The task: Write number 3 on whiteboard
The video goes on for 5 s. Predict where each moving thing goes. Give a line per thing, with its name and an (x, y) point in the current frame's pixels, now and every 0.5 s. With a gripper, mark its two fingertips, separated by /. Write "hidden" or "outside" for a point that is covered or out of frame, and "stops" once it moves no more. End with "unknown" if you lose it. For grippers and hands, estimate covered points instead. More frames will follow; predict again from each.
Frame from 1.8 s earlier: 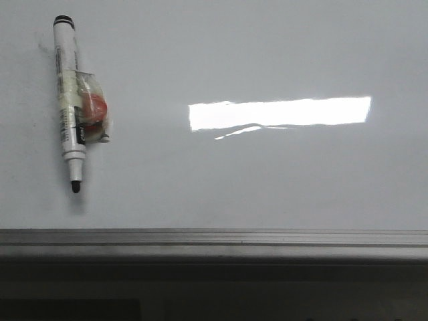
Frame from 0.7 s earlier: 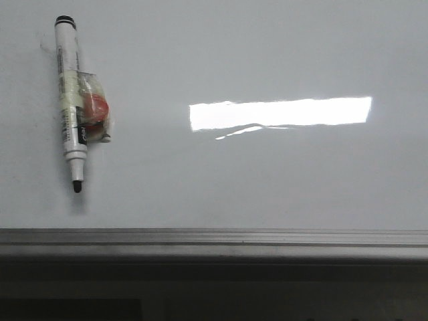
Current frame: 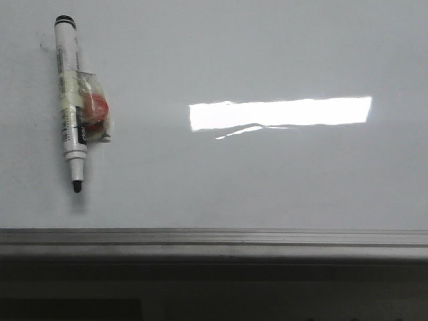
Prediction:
white marker with taped red magnet: (74, 104) (74, 104) (74, 104) (74, 104) (74, 104) (74, 104) (74, 104) (75, 103) (80, 101) (91, 90) (119, 77)
left gripper: outside outside outside outside outside outside (87, 120)/(45, 128) (97, 123)/(50, 131) (99, 130)/(48, 97) (104, 130)/(63, 89) (116, 136)/(95, 112)

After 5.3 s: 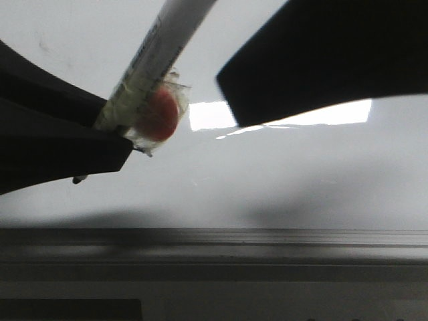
white marker with taped red magnet: (142, 82) (136, 82) (129, 82) (134, 70) (184, 14) (218, 19) (247, 40) (199, 95) (164, 71) (125, 76) (113, 75)
left gripper: (127, 155)/(107, 117) (118, 158)/(97, 109) (109, 160)/(87, 102) (96, 152)/(72, 88) (67, 103)/(35, 49) (60, 93)/(27, 41) (60, 91)/(26, 40) (64, 98)/(30, 44) (85, 126)/(55, 63) (126, 155)/(94, 101) (115, 128)/(90, 102)
right gripper: (227, 100)/(244, 110) (191, 88)/(212, 95) (155, 75)/(180, 79) (126, 66)/(154, 67) outside outside (270, 20)/(294, 25) (206, 70)/(234, 74) (167, 44)/(199, 48) (125, 44)/(165, 49) (124, 43)/(165, 49)

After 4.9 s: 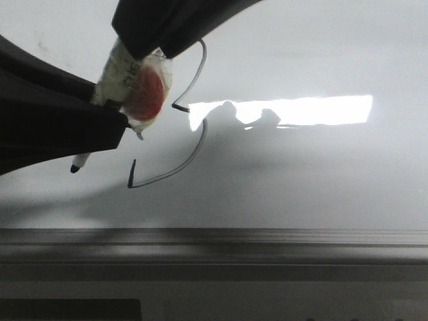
white marker with taped red magnet: (125, 76) (73, 81) (55, 104) (62, 101) stops
left gripper: (123, 132)/(98, 100) (86, 121)/(54, 96) (76, 131)/(9, 67) (89, 112)/(37, 134) outside outside outside outside outside outside outside

